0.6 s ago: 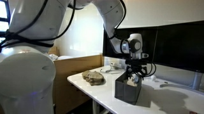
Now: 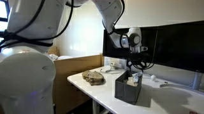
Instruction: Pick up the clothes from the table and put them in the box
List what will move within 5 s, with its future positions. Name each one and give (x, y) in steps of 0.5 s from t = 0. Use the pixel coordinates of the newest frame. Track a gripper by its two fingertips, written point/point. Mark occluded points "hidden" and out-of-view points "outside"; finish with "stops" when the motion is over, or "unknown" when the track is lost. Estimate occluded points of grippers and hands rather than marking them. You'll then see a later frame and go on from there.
gripper: (142, 72)/(131, 71) (139, 74)/(128, 72) (139, 78)/(128, 76) (138, 81)/(127, 79) (133, 83)/(127, 82) (130, 83)/(129, 83) (132, 82)/(130, 82) (132, 68)/(131, 68) (128, 56)/(127, 56) (132, 62)/(126, 62) (138, 69)/(127, 68)

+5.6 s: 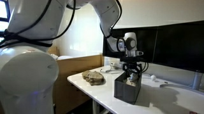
white cloth: (131, 83) (130, 85) (127, 85) (126, 84) (127, 81) (126, 70) (119, 56) (105, 53) (94, 53) (90, 79) (89, 78)
gripper: (138, 77)/(128, 75) (137, 82)/(127, 81) (132, 84)/(126, 83) (129, 83)/(128, 83) (130, 77)/(129, 77) (128, 59)/(126, 59) (117, 42)/(116, 42) (103, 38)/(101, 39) (93, 39)/(92, 39) (93, 40)/(88, 40) (101, 44)/(91, 44)

